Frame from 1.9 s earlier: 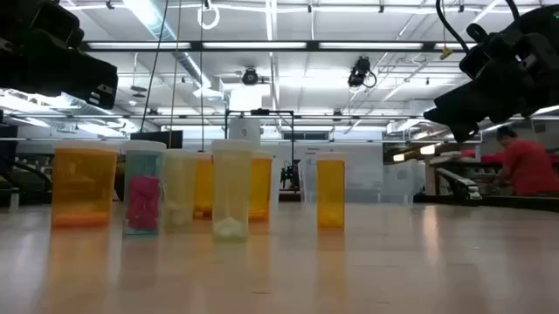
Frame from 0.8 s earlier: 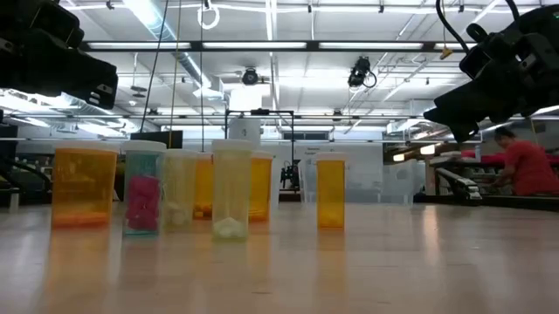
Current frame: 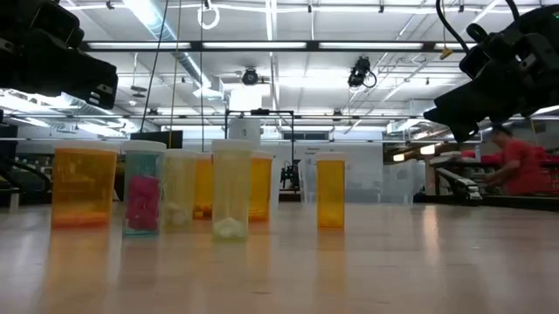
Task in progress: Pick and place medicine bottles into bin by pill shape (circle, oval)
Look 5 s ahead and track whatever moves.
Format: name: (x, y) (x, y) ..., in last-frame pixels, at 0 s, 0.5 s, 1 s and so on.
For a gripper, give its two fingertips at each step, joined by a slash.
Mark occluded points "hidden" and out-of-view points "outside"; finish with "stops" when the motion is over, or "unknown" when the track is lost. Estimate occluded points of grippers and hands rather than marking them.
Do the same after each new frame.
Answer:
robot's right gripper: (434, 105)/(423, 117) (434, 105)/(423, 118) (434, 105)/(423, 117) (434, 105)/(423, 117) (417, 71)/(411, 86) (416, 49)/(410, 65) (389, 64)/(383, 79) (352, 83)/(347, 96) (323, 102)/(317, 114) (314, 114)/(310, 123) (300, 132)/(296, 140)

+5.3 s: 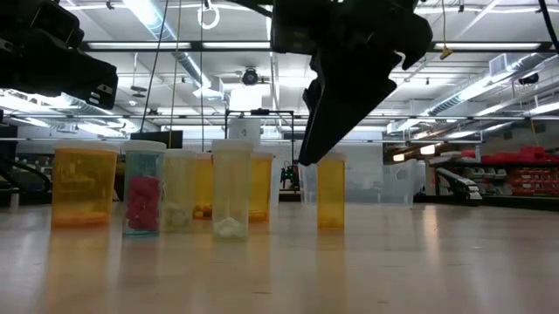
slim orange pill bottle: (331, 192) (331, 192) (331, 187) (329, 154) (328, 98) (348, 126) (370, 160) (376, 179) (376, 186) stops
robot's right gripper: (312, 161)/(306, 165) (330, 179)/(322, 180) (329, 180)/(323, 180) (327, 131)/(324, 133) (327, 88)/(328, 89) (346, 121)/(348, 120) (372, 155)/(376, 153) (370, 173)/(375, 173) (372, 181)/(377, 181) (372, 182)/(378, 181) (358, 156)/(365, 156)

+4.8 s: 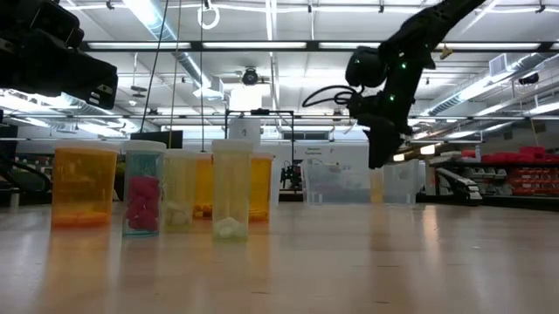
pale yellow bottle with white pills: (231, 190) (231, 190) (231, 190) (231, 190) (231, 190) (231, 190) (231, 190) (231, 190) (231, 190) (229, 168) (268, 160)
robot's right gripper: (370, 166)/(376, 166) (342, 145)/(348, 148) (323, 105)/(326, 116) (305, 81)/(305, 98) (218, 50)/(223, 77) (199, 115)/(205, 128) (221, 144)/(221, 148) (226, 151)/(226, 153) (226, 152)/(226, 154) (225, 130)/(225, 134) (245, 98)/(243, 100)

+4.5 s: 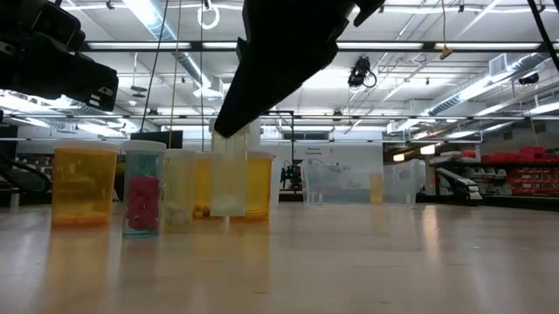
pale yellow bottle with white pills: (229, 168) (268, 160) (307, 152) (334, 145) (352, 137) (354, 137) (350, 148) (332, 158) (335, 148) (359, 157) (380, 181)
robot's right gripper: (225, 130)/(225, 134) (245, 98)/(243, 100) (300, 131)/(296, 128) (337, 133)/(334, 125) (350, 131)/(347, 123) (347, 134)/(345, 125) (346, 145)/(345, 137) (322, 157)/(323, 151) (328, 131)/(330, 128) (356, 148)/(359, 147) (378, 170)/(380, 169)

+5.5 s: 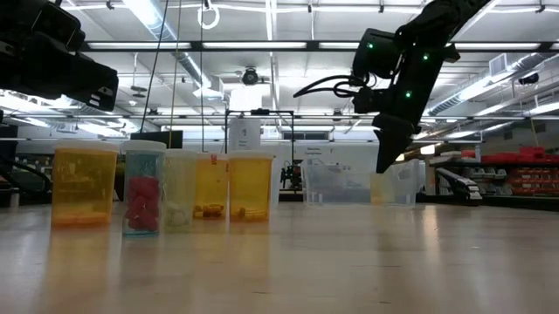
wide orange pill bottle: (250, 187) (250, 187) (250, 187) (250, 187) (250, 187) (250, 187) (250, 187) (250, 187) (250, 187) (250, 187) (262, 163)
robot's right gripper: (379, 173)/(382, 171) (379, 173)/(382, 171) (358, 151)/(363, 151) (332, 124)/(334, 129) (290, 117)/(290, 123) (238, 119)/(241, 124) (236, 143)/(241, 145) (247, 159)/(251, 159) (251, 160)/(254, 162) (251, 161)/(254, 163) (263, 138)/(265, 140)

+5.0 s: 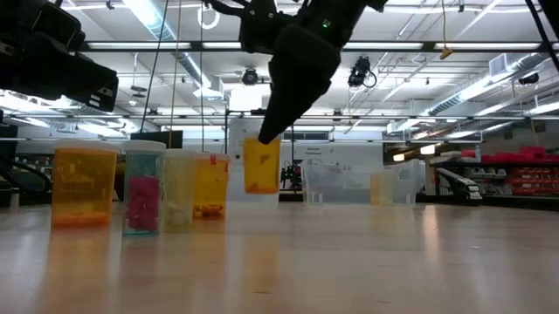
wide orange pill bottle: (262, 163) (251, 138) (252, 138) (251, 140) (252, 160) (262, 172) (263, 173) (266, 184) stops
robot's right gripper: (263, 138)/(265, 140) (250, 119)/(256, 123) (247, 111)/(255, 114) (248, 130)/(256, 133) (251, 150)/(260, 152) (260, 158)/(267, 160) (260, 159)/(267, 160) (263, 161)/(270, 162) (257, 147)/(264, 149) (249, 122)/(253, 125) (261, 58)/(260, 72)

